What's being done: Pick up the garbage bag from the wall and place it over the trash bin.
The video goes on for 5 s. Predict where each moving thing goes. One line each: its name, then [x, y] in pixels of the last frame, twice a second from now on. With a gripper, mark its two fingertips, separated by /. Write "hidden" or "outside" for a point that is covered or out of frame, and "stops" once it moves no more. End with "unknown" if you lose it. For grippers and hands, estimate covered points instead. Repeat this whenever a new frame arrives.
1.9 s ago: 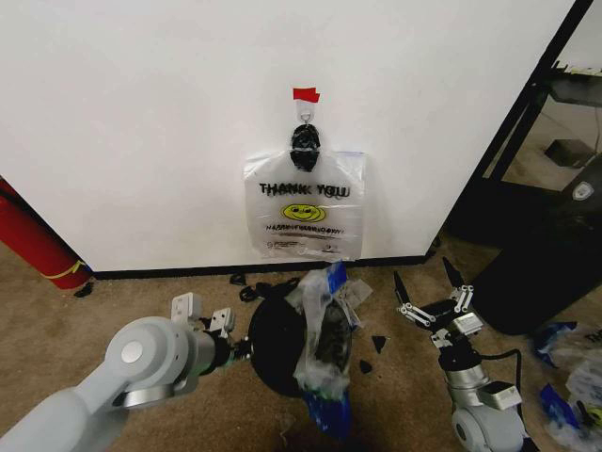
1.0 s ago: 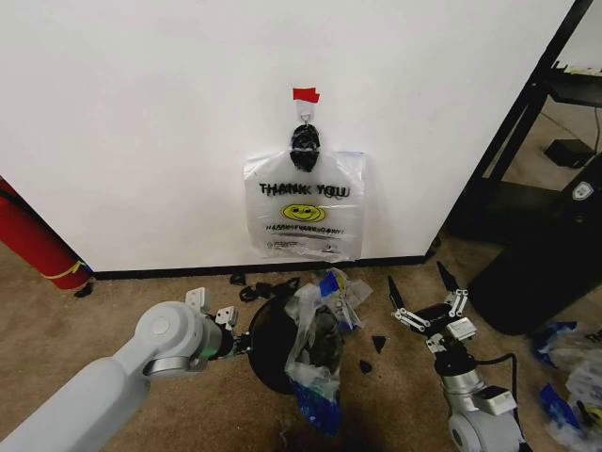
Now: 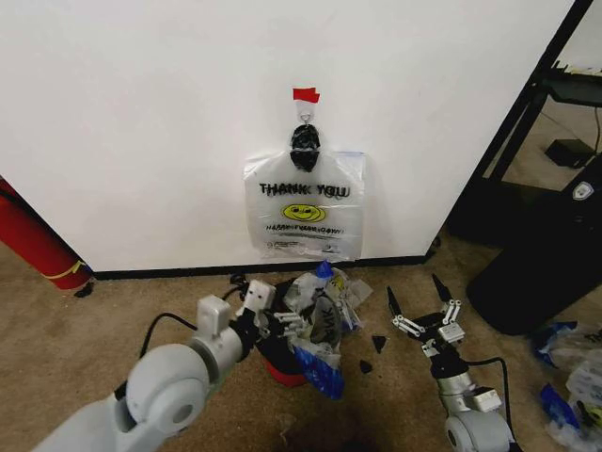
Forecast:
red trash bin with black interior: [295, 334] [296, 333] [296, 333] [296, 332] [297, 331] [296, 331] [296, 331] [297, 331] [298, 332] [301, 335] [309, 329]
robot's left gripper: [273, 284]/[309, 298] [281, 291]/[312, 308] [281, 300]/[296, 304] [277, 311]/[277, 311] [287, 306]/[288, 307] [286, 304]/[286, 304] [278, 307]/[278, 307] [278, 310]/[278, 310] [279, 311]/[280, 311] [277, 305]/[277, 305] [272, 301]/[272, 301]
robot's right gripper: [430, 275]/[392, 288] [419, 283]/[382, 296] [416, 287]/[379, 299] [396, 296]/[363, 305] [372, 303]/[344, 308] [350, 300]/[327, 305] [346, 302]/[323, 307] [340, 304]/[316, 310] [331, 312]/[316, 316] [324, 312]/[321, 313] [339, 300]/[339, 300]

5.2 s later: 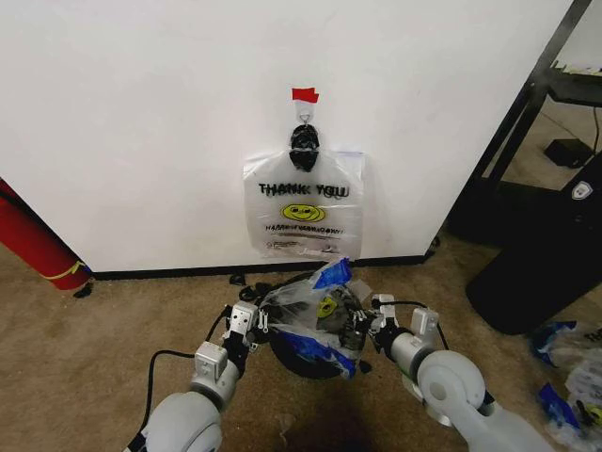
clear plastic bag with blue handles: [316, 315] [315, 308] [322, 301] [325, 303] [320, 314] [316, 324] [312, 328] [309, 330] [310, 328] [312, 323] [314, 318]
red trash bin with black interior: [313, 326] [322, 322] [327, 315] [328, 314] [324, 320] [320, 326] [318, 327] [317, 328] [318, 326] [320, 321] [322, 316]
robot's left gripper: [270, 297]/[271, 297] [251, 290]/[251, 290] [264, 301]/[273, 306] [239, 286]/[268, 306] [268, 264]/[299, 294] [298, 263]/[327, 293] [294, 262]/[311, 279] [295, 271]/[297, 273] [289, 271]/[289, 272] [276, 276]/[276, 276] [271, 265]/[274, 268]
robot's right gripper: [345, 305]/[345, 305] [356, 299]/[355, 299] [359, 293]/[359, 293] [363, 290]/[363, 290] [350, 296]/[350, 296] [348, 294]/[348, 294] [345, 296]/[344, 296] [341, 297]/[341, 297] [343, 293]/[343, 293] [343, 289]/[343, 289] [348, 285]/[348, 285]

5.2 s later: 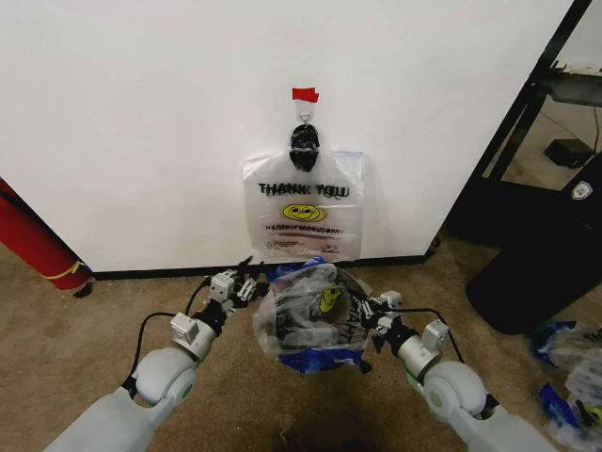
clear plastic bag with blue handles: [314, 316] [322, 304] [324, 296] [320, 295] [318, 296] [319, 297] [323, 299] [320, 299] [321, 294] [322, 290] [322, 287]
red trash bin with black interior: [323, 315] [330, 305] [332, 298] [328, 297] [326, 298] [327, 296] [327, 292] [325, 298] [328, 292] [328, 289] [327, 287]
robot's left gripper: [253, 258]/[263, 263] [250, 257]/[280, 272] [297, 312]/[321, 354] [295, 306]/[312, 332] [311, 322]/[315, 328] [310, 328]/[310, 328] [302, 350]/[302, 351] [277, 333]/[277, 333] [278, 337]/[281, 345] [267, 321]/[278, 351] [270, 285]/[295, 313]
robot's right gripper: [349, 289]/[349, 289] [363, 289]/[363, 289] [367, 280]/[367, 280] [363, 281]/[363, 281] [361, 281]/[361, 281] [362, 280]/[362, 280] [362, 281]/[362, 281] [360, 285]/[360, 285] [362, 279]/[362, 279] [371, 275]/[371, 275] [365, 270]/[365, 270]

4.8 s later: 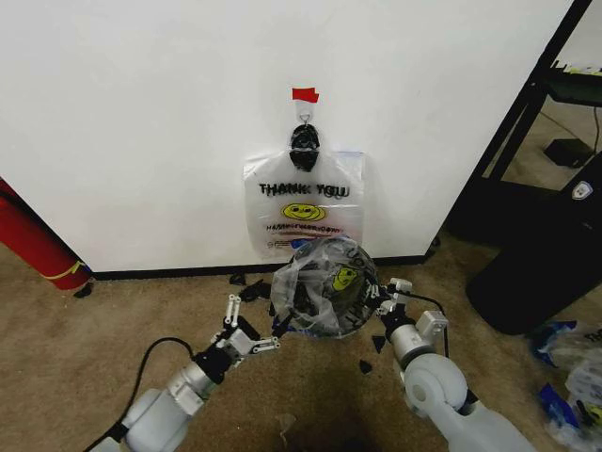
clear plastic bag with blue handles: [323, 287] [320, 286] [318, 285] [316, 285] [314, 290] [316, 291] [316, 291] [298, 299] [274, 304] [268, 306] [261, 313]
red trash bin with black interior: [328, 287] [326, 287] [324, 287] [323, 287] [323, 291] [327, 291] [327, 291] [309, 301] [288, 308] [281, 308] [273, 307]
robot's left gripper: [260, 282]/[289, 312] [282, 288]/[299, 307] [272, 285]/[278, 290] [270, 285]/[270, 285] [253, 281]/[253, 281] [255, 291]/[255, 291] [246, 286]/[263, 301] [283, 289]/[304, 304] [291, 301]/[291, 301] [281, 304]/[281, 304] [276, 306]/[276, 306]
robot's right gripper: [366, 274]/[366, 274] [363, 270]/[363, 270] [361, 268]/[361, 268] [361, 269]/[361, 269] [358, 274]/[358, 274] [359, 273]/[358, 273] [370, 276]/[370, 276] [339, 284]/[339, 284] [324, 285]/[324, 285] [321, 284]/[321, 284] [311, 290]/[311, 290]

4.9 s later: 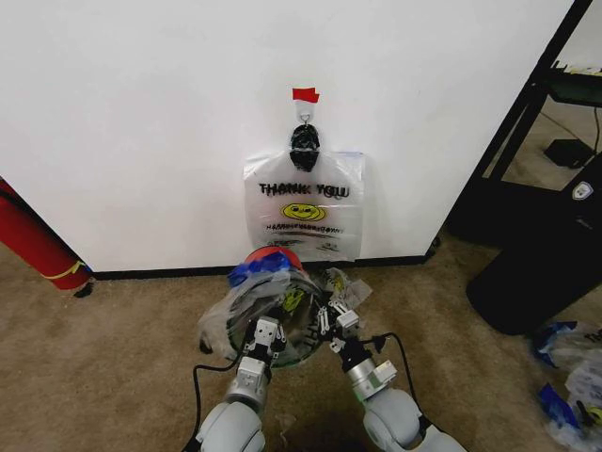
clear plastic bag with blue handles: [262, 312] [257, 317] [253, 323] [254, 326] [256, 323] [255, 322] [257, 320] [261, 316] [263, 314] [255, 326] [254, 330]
red trash bin with black interior: [274, 306] [268, 311] [262, 317] [258, 321] [261, 319] [260, 319] [262, 318] [266, 315] [269, 315] [261, 323] [255, 326]
robot's left gripper: [278, 305]/[278, 305] [273, 305]/[273, 305] [268, 297]/[268, 297] [265, 284]/[265, 284] [265, 296]/[265, 296] [274, 283]/[274, 283] [277, 295]/[277, 295] [276, 295]/[276, 295] [278, 300]/[278, 300] [272, 295]/[273, 295] [258, 286]/[258, 286]
robot's right gripper: [313, 288]/[313, 288] [307, 292]/[307, 292] [301, 299]/[301, 299] [296, 305]/[296, 305] [297, 300]/[297, 300] [293, 306]/[293, 306] [302, 296]/[302, 296] [306, 295]/[306, 295] [308, 293]/[308, 293] [299, 301]/[299, 301] [294, 305]/[294, 305]

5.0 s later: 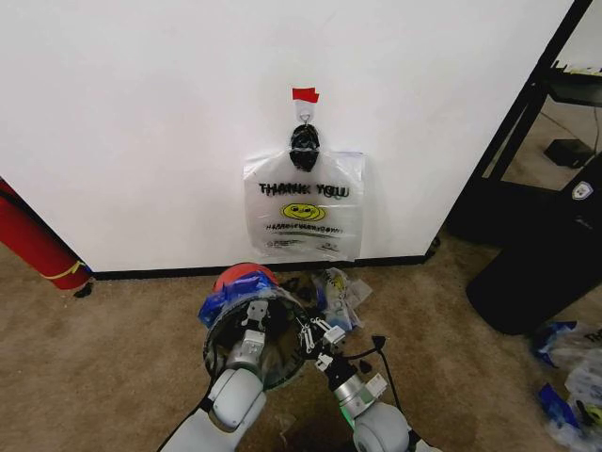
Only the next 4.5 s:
clear plastic bag with blue handles: [254, 330] [256, 325] [268, 316] [288, 306] [304, 297] [305, 295] [303, 296] stops
red trash bin with black interior: [255, 326] [256, 321] [271, 314] [291, 308] [307, 295] [309, 293] [306, 295] stops
robot's left gripper: [258, 286]/[258, 286] [270, 297]/[270, 297] [271, 306]/[271, 306] [304, 303]/[304, 303] [255, 269]/[272, 280] [244, 272]/[276, 289] [256, 275]/[268, 281] [255, 276]/[255, 276] [253, 275]/[253, 275] [233, 266]/[245, 270]
robot's right gripper: [294, 305]/[294, 305] [295, 300]/[295, 300] [305, 295]/[305, 295] [327, 289]/[327, 289] [345, 282]/[345, 282] [343, 281]/[343, 281] [343, 281]/[343, 281] [343, 281]/[343, 281] [339, 283]/[339, 283] [337, 283]/[337, 283]

